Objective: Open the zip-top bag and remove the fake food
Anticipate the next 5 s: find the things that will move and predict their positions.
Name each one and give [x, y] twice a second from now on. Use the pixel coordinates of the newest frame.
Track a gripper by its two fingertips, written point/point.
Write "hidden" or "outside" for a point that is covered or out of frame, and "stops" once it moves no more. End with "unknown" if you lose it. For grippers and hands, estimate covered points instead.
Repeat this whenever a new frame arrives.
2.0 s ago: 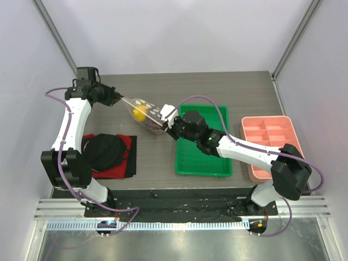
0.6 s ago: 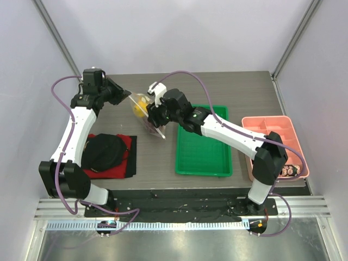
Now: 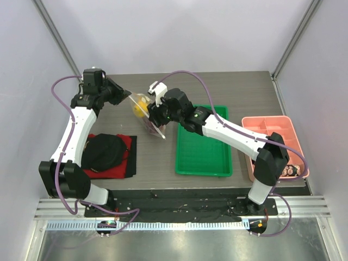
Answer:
clear polka-dot zip-top bag: [148, 115] [148, 115] [149, 115] [146, 117] [144, 119] [143, 116] [140, 111] [150, 113] [154, 114] stops
yellow fake pear: [141, 109] [141, 109] [142, 108] [137, 116] [134, 120] [133, 117] [130, 109] [146, 106] [150, 107] [152, 108] [153, 109]
dark red fake grapes: [153, 126] [153, 125] [154, 125] [152, 122] [152, 121] [148, 120] [142, 120] [154, 122] [156, 123] stops
yellow-green fake mango: hidden hidden hidden [136, 113] [136, 113] [133, 112] [127, 111] [138, 110] [141, 111] [142, 111] [144, 111]
red fake pepper: hidden hidden [158, 124] [157, 122] [157, 122] [151, 124] [140, 128] [141, 126] [142, 126] stops
robot's left gripper: [130, 93]/[130, 93] [130, 93]/[130, 93] [132, 94]/[133, 94] [117, 111]/[124, 104] [122, 132]/[131, 122] [124, 137]/[133, 127] [128, 116]/[128, 116] [147, 96]/[147, 96] [158, 100]/[158, 100] [159, 98]/[159, 98] [162, 99]/[162, 99]
robot's right gripper: [150, 119]/[157, 112] [154, 122]/[160, 116] [149, 118]/[149, 118] [146, 113]/[146, 113] [143, 109]/[143, 109] [143, 107]/[143, 107] [146, 104]/[146, 104] [163, 106]/[169, 106] [169, 97]/[175, 97] [163, 114]/[169, 114] [156, 112]/[162, 114]

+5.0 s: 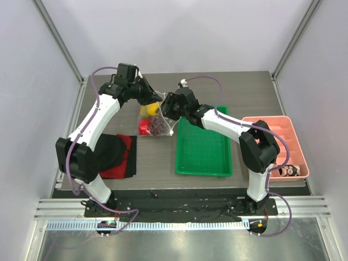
yellow fake pear: [153, 109] [151, 109] [149, 110] [152, 111] [167, 107] [201, 116] [212, 122] [217, 124] stops
robot's left gripper: [162, 99]/[162, 99] [164, 102]/[164, 102] [164, 103]/[164, 103] [161, 105]/[161, 105] [157, 105]/[157, 105] [155, 107]/[155, 107] [155, 108]/[155, 108] [155, 108]/[155, 108] [155, 108]/[155, 108] [155, 108]/[155, 108] [157, 112]/[157, 112]
robot's right gripper: [156, 112]/[162, 114] [157, 109]/[164, 115] [155, 106]/[158, 107] [158, 108]/[160, 108] [169, 101]/[169, 101] [205, 111]/[205, 111] [221, 117]/[221, 117] [205, 104]/[220, 104] [162, 117]/[171, 115] [154, 127]/[163, 125] [153, 128]/[163, 126]

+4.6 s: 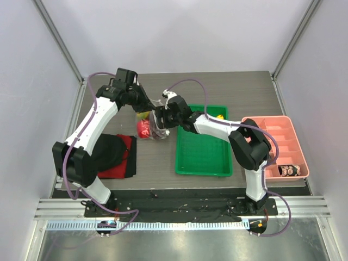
clear polka-dot zip-top bag: [153, 120] [152, 121] [152, 119] [155, 115] [155, 118] [155, 116] [155, 117] [154, 116] [156, 115] stops
dark red fake grapes: [157, 128] [157, 128] [156, 125] [155, 113] [153, 111] [152, 103] [163, 92] [209, 107] [211, 136] [204, 133] [204, 133]
yellow-green fake mango: [142, 112] [141, 112] [138, 112] hidden hidden [150, 119] stops
red fake pepper: [143, 129] [143, 128] [141, 127] [152, 129] [154, 133] [158, 131] stops
robot's left gripper: [155, 108]/[155, 108] [157, 112]/[157, 112] [155, 116]/[155, 116] [149, 112]/[149, 112] [147, 112]/[147, 112] [146, 117]/[146, 117] [145, 115]/[145, 115] [142, 112]/[142, 112] [146, 107]/[146, 107] [146, 106]/[146, 106] [148, 104]/[148, 104]
robot's right gripper: [153, 126]/[164, 123] [155, 128]/[161, 127] [158, 122]/[158, 122] [159, 117]/[159, 117] [152, 112]/[152, 112] [156, 103]/[156, 103] [159, 86]/[159, 86] [208, 113]/[208, 113] [210, 138]/[225, 141] [196, 108]/[212, 110] [158, 95]/[161, 94]

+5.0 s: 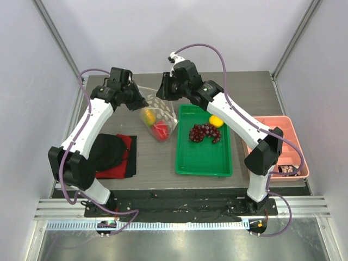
clear polka-dot zip-top bag: [157, 113] [154, 111] [155, 112] [154, 118] [156, 117] stops
yellow-green fake mango: [148, 117] [143, 113] [145, 113] [139, 116] [142, 117] [140, 120] [141, 123] [151, 126] [156, 123] [150, 126] [148, 127]
red fake pepper: [160, 130] [153, 128] [153, 128] [148, 131] [152, 132] [153, 133] [156, 134] [167, 133] [167, 134] [167, 132] [166, 132]
robot's left gripper: [148, 104]/[148, 104] [147, 101]/[147, 101] [149, 101]/[149, 101] [149, 107]/[149, 107] [153, 109]/[153, 109] [139, 118]/[139, 118] [161, 107]/[161, 107] [147, 125]/[147, 125] [144, 126]/[144, 126] [150, 114]/[150, 114] [147, 120]/[147, 120]
robot's right gripper: [158, 95]/[161, 94] [158, 100]/[159, 99] [153, 116]/[158, 115] [151, 122]/[163, 119] [157, 117]/[170, 114] [145, 129]/[152, 126] [161, 118]/[168, 115] [157, 128]/[167, 124] [157, 128]/[170, 123] [151, 118]/[161, 116] [144, 119]/[149, 118]

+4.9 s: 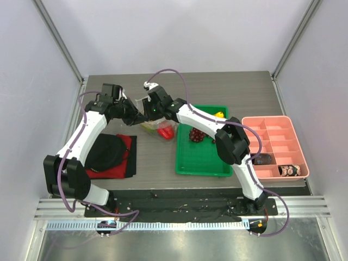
clear polka-dot zip-top bag: [157, 120] [156, 121] [153, 126] [154, 124] [156, 115] [152, 111] [148, 107] [147, 105] [149, 103] [152, 98] [153, 112]
yellow-green fake mango: [148, 127] [147, 127] [147, 130] [147, 127] [149, 116] [153, 115] [182, 113] [209, 135] [213, 153] [210, 152] [210, 152]
red fake pepper: [166, 132] [165, 133] [163, 138] [163, 135] [163, 120] [166, 117] [156, 120] [148, 121] [150, 119] [154, 114] [152, 128]
robot's left gripper: [147, 120]/[147, 120] [145, 117]/[145, 117] [144, 123]/[144, 123] [142, 125]/[142, 125] [141, 122]/[141, 122] [140, 115]/[140, 115] [139, 106]/[139, 106] [143, 101]/[143, 101] [146, 96]/[146, 96] [146, 95]/[146, 95] [149, 106]/[149, 106]
robot's right gripper: [144, 118]/[149, 117] [145, 125]/[152, 122] [140, 133]/[150, 129] [143, 131]/[152, 126] [143, 117]/[154, 114] [147, 122]/[158, 120] [182, 109]/[194, 110] [208, 150]/[219, 151] [208, 153]/[225, 154] [195, 121]/[211, 120] [155, 102]/[159, 100]

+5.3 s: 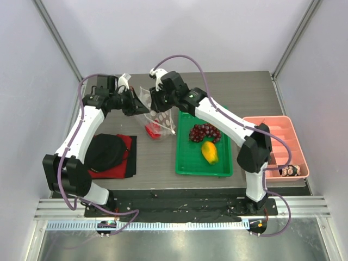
clear polka-dot zip-top bag: [156, 115] [155, 118] [156, 124] [165, 126] [161, 134] [164, 121] [165, 120] [162, 126] [159, 128] [157, 127] [156, 127]
red fake pepper: [153, 129] [155, 134] [154, 142] [163, 140] [158, 150] [164, 136] [166, 133] [161, 136] [156, 134] [155, 130] [154, 127]
robot's left gripper: [149, 111]/[149, 111] [154, 107]/[154, 107] [159, 107]/[159, 107] [168, 108]/[168, 108] [162, 123]/[162, 123] [157, 120]/[157, 120] [160, 104]/[160, 104] [154, 120]/[154, 120] [152, 128]/[152, 128] [151, 129]/[151, 129] [148, 131]/[148, 131]
robot's right gripper: [152, 108]/[155, 106] [155, 120]/[159, 118] [157, 127]/[163, 124] [166, 129]/[175, 125] [159, 145]/[170, 141] [157, 142]/[169, 138] [164, 123]/[176, 118] [159, 139]/[171, 134] [153, 138]/[167, 133] [149, 134]/[161, 128] [148, 130]/[158, 125]

